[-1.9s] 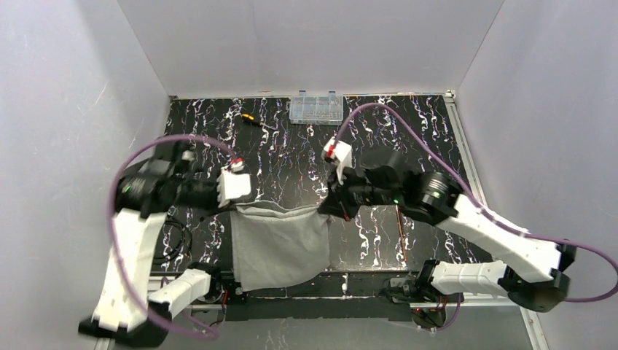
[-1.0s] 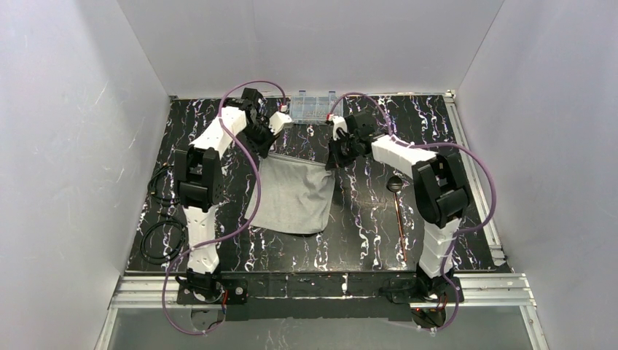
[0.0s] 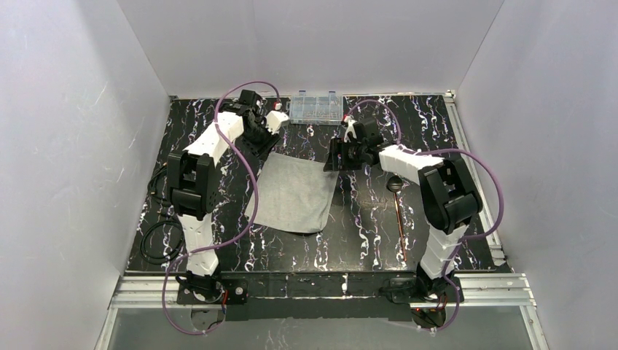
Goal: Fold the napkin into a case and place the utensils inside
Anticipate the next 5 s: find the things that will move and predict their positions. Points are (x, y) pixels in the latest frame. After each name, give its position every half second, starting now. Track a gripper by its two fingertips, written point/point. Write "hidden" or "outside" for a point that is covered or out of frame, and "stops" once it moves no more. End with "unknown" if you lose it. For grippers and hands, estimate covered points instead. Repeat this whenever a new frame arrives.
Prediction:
left gripper: (262, 159)/(268, 154) (260, 160)/(267, 155) (272, 181)/(281, 184) (276, 188)/(285, 190) (275, 179)/(283, 181) (271, 161)/(278, 162) (266, 156)/(273, 155) (258, 163)/(267, 160) (257, 175)/(265, 172) (255, 184)/(263, 183) (258, 175)/(266, 175)
right gripper: (324, 169)/(333, 170) (325, 172)/(332, 173) (329, 164)/(335, 165) (332, 160)/(339, 162) (330, 164)/(337, 166) (329, 169)/(336, 172) (325, 179)/(333, 182) (312, 207)/(323, 208) (313, 210)/(324, 211) (315, 209)/(325, 211) (315, 193)/(325, 194)

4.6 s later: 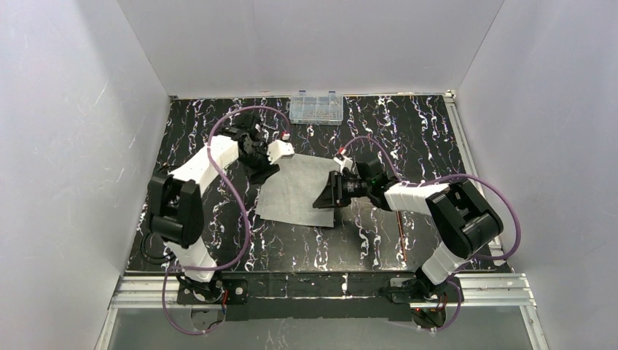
left gripper: (253, 184)/(262, 183) (260, 172)/(267, 172) (267, 160)/(273, 162) (269, 154)/(275, 155) (259, 170)/(266, 171) (259, 180)/(265, 181) (259, 190)/(265, 192) (259, 195)/(264, 197) (258, 198)/(264, 200) (260, 198)/(266, 200) (274, 179)/(281, 181)
right gripper: (313, 206)/(323, 207) (316, 188)/(326, 189) (320, 169)/(328, 171) (321, 168)/(329, 170) (322, 165)/(330, 167) (319, 175)/(328, 177) (316, 185)/(326, 187) (316, 182)/(325, 184) (316, 176)/(325, 178) (320, 168)/(329, 170) (319, 166)/(328, 168)

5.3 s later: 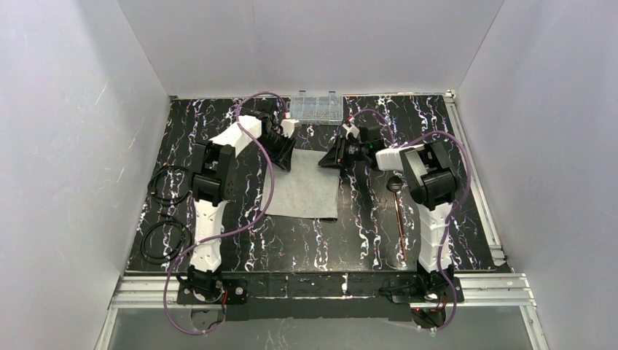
left gripper: (282, 168)/(289, 171) (280, 166)/(287, 168) (277, 167)/(284, 169) (276, 168)/(283, 171) (273, 179)/(280, 180) (267, 196)/(275, 194) (262, 213)/(270, 207) (260, 217)/(268, 210) (262, 204)/(269, 200) (262, 201)/(269, 198) (261, 208)/(268, 204)
right gripper: (319, 164)/(327, 167) (325, 202)/(334, 206) (325, 200)/(334, 204) (326, 207)/(335, 210) (327, 209)/(338, 215) (327, 205)/(342, 215) (327, 201)/(347, 215) (324, 204)/(346, 218) (322, 213)/(341, 223) (320, 217)/(335, 224) (317, 219)/(330, 224)

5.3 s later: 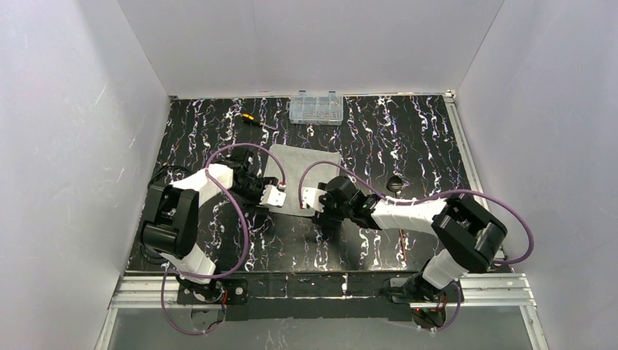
grey cloth napkin: (301, 182) (302, 181) (303, 181) (301, 191) (299, 196) (298, 197) (298, 194) stops
left gripper: (261, 212)/(267, 208) (263, 205)/(269, 202) (264, 198)/(270, 196) (262, 207)/(267, 206) (261, 209)/(265, 209) (260, 208)/(264, 208) (260, 203)/(264, 203) (261, 199)/(265, 199) (260, 196)/(266, 197) (266, 193)/(279, 171) (273, 193)/(287, 175)
right gripper: (315, 219)/(326, 224) (316, 217)/(325, 221) (318, 214)/(325, 217) (324, 225)/(330, 227) (323, 226)/(328, 227) (323, 222)/(327, 222) (323, 215)/(327, 215) (326, 207)/(330, 207) (327, 205)/(331, 205) (327, 203)/(331, 203) (326, 199)/(329, 199)

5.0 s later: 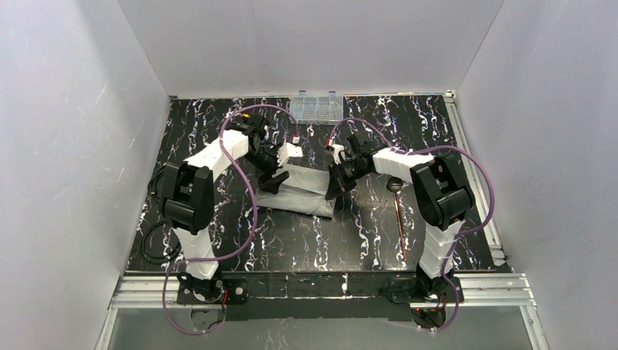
left gripper: (273, 193)/(288, 175) (274, 198)/(290, 183) (273, 197)/(289, 182) (272, 193)/(289, 177) (274, 184)/(288, 166) (282, 202)/(297, 184) (304, 213)/(317, 193) (316, 216)/(328, 198) (314, 208)/(325, 190) (313, 195)/(320, 180) (312, 212)/(321, 201)
right gripper: (325, 198)/(329, 199) (326, 200)/(331, 200) (321, 186)/(334, 185) (322, 208)/(330, 207) (321, 211)/(327, 211) stops

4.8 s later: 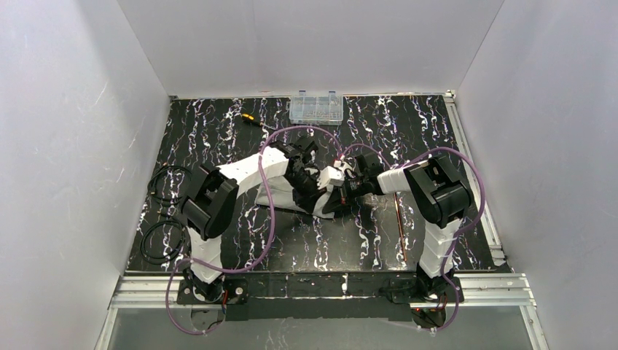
left gripper: (310, 213)/(322, 198) (318, 210)/(321, 206) (311, 222)/(314, 218) (309, 218)/(313, 215) (295, 213)/(299, 211) (281, 208)/(286, 207) (267, 204)/(272, 204) (262, 203)/(267, 202) (261, 194)/(266, 193) (263, 178)/(267, 177) (259, 183)/(265, 183)
right gripper: (323, 212)/(328, 212) (323, 212)/(328, 212) (323, 213)/(328, 213) (323, 213)/(328, 213) (323, 213)/(328, 213) (323, 213)/(328, 213) (323, 213)/(328, 213) (323, 213)/(328, 213) (323, 212)/(329, 212) (322, 202)/(332, 202) (318, 172)/(333, 173)

